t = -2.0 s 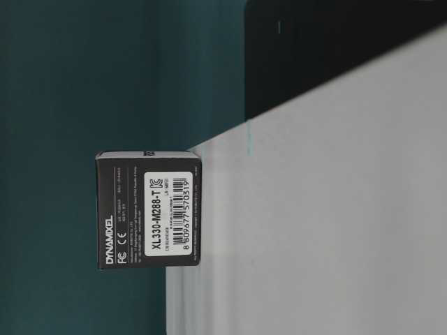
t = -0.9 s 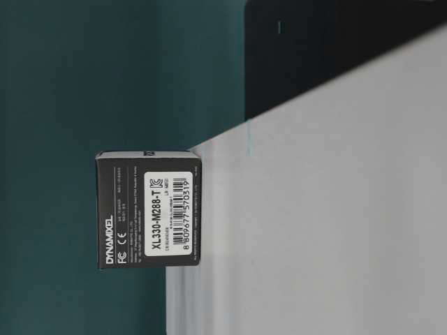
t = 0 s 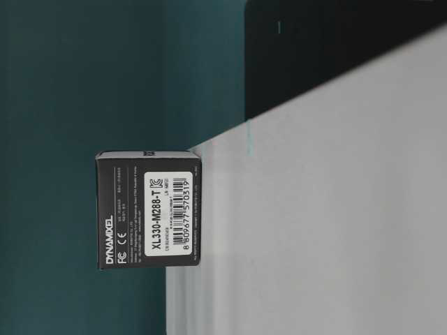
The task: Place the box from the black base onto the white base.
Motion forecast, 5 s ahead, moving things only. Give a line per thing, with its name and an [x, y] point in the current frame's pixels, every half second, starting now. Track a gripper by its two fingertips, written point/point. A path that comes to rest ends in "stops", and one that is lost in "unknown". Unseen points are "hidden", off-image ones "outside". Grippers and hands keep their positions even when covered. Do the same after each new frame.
black Dynamixel box: hidden hidden hidden hidden hidden [376, 0] [257, 0] [178, 5] [69, 58] [39, 202] [60, 233]
black robot gripper: outside outside outside outside outside outside outside outside outside [99, 163]/[102, 150] [118, 189]/[119, 173]

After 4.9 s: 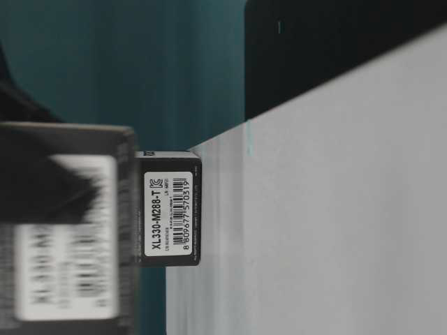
black Dynamixel box: [43, 234] [136, 228] [146, 240] [155, 251] stops
black robot gripper: [99, 190]/[103, 173] [203, 184]/[190, 171] [229, 193]/[198, 174] [255, 202]/[206, 178] [101, 113]/[93, 115] [21, 8]/[28, 1] outside outside outside outside outside

